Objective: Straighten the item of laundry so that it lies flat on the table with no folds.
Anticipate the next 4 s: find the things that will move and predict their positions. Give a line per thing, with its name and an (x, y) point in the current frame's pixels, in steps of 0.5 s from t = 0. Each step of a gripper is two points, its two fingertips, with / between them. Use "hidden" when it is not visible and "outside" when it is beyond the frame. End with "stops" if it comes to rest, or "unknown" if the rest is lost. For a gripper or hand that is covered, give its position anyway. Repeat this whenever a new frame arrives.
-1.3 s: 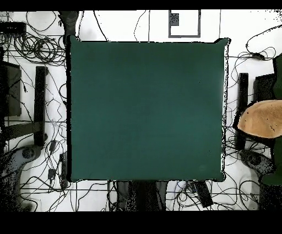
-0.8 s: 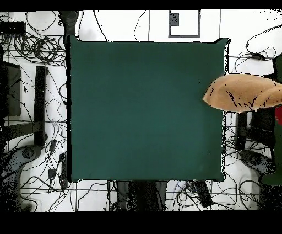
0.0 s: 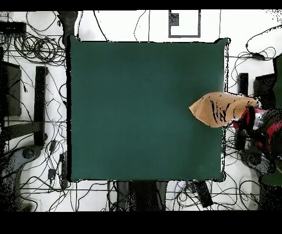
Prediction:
tan cloth: (222, 109) (218, 107) (202, 107) (170, 110) (151, 116) (133, 118) (141, 117) (169, 114) (183, 113)
robot gripper: (239, 118)/(243, 110) (226, 120)/(231, 112) (200, 121)/(204, 113) (169, 122)/(174, 116) (146, 128)/(151, 122) (127, 131)/(133, 125) (140, 129)/(147, 124) (172, 124)/(179, 120) (190, 123)/(197, 119)

